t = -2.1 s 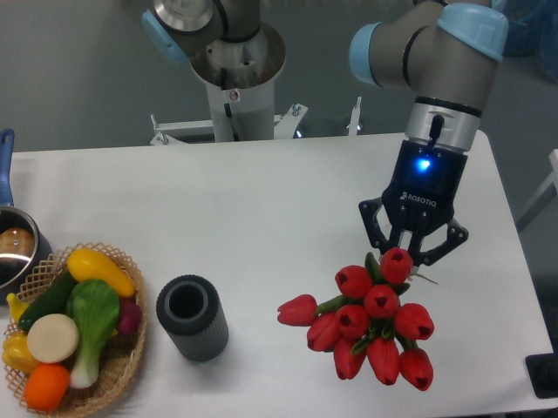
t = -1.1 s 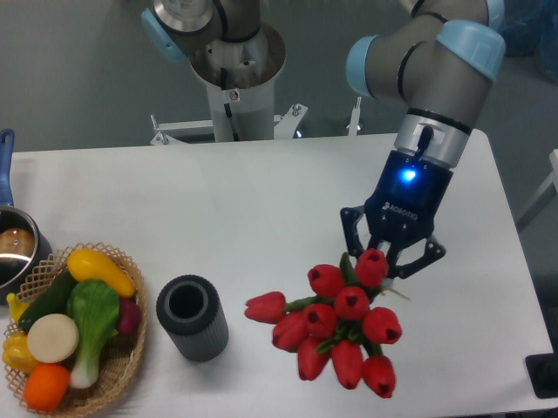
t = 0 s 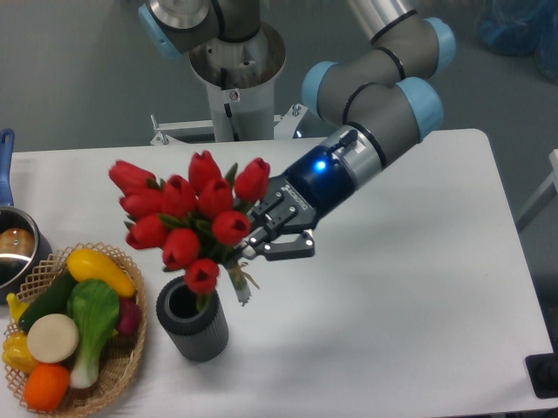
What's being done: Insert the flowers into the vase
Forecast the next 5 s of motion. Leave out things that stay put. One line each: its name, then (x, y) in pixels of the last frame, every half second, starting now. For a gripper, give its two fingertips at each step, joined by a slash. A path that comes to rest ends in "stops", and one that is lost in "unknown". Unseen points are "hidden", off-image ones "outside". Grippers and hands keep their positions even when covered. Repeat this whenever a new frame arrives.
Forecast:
red tulip bouquet: (192, 219) (167, 205) (158, 219) (149, 233) (143, 235) (142, 235) (142, 241) (142, 251) (145, 259) (147, 264) (149, 266)
gripper: (223, 260)/(214, 249) (196, 252)/(187, 239) (186, 261)/(177, 247) (177, 268)/(168, 254) (170, 272)/(162, 258) (169, 273)/(162, 260) (168, 273)/(160, 260) (168, 283)/(161, 269) (170, 287)/(163, 274) (172, 290)/(165, 277) (174, 292)/(167, 280)

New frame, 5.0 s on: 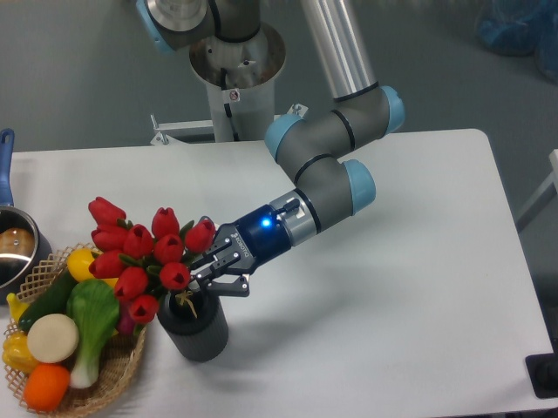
red tulip bouquet: (149, 266) (153, 271) (154, 274) (146, 283) (142, 286) (143, 283) (147, 287) (151, 300) (155, 295) stops
gripper: (174, 292)/(167, 280) (176, 296)/(170, 283) (179, 299)/(172, 286) (181, 302)/(173, 288) (181, 303)/(174, 289) (182, 302)/(175, 288) (185, 301)/(178, 288) (188, 304)/(177, 285) (201, 312)/(180, 275) (217, 308)/(189, 263) (278, 299)/(245, 261)

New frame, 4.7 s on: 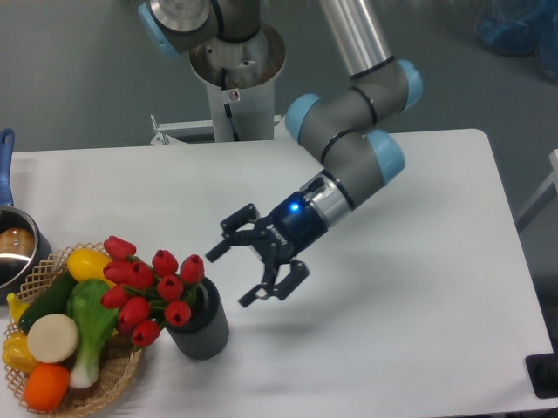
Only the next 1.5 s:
gripper: (237, 299)/(207, 257) (322, 287)/(283, 254) (409, 223)/(360, 204) (446, 149)/(397, 134)

